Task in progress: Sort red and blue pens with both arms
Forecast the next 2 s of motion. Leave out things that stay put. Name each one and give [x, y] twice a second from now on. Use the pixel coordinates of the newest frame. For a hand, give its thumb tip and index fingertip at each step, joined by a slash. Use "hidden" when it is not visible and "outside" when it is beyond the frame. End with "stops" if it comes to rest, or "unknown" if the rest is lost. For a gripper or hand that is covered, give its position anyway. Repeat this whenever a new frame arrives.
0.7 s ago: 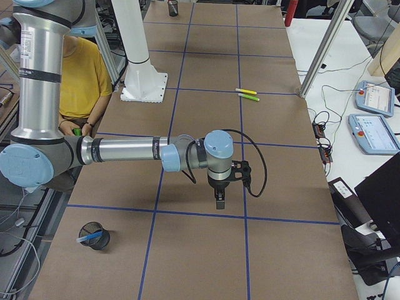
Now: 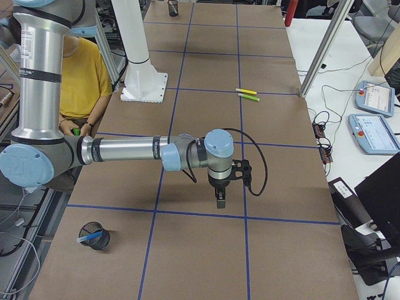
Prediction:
hand on the left: [79, 127]/[74, 135] [77, 128]/[72, 135] [75, 128]/[70, 135] [72, 127]/[69, 135] [70, 127]/[68, 134]
hand on the right: [81, 133]/[82, 136] [79, 134]/[81, 136] [77, 134]/[79, 136] [75, 133]/[78, 136] [73, 133]/[77, 136]

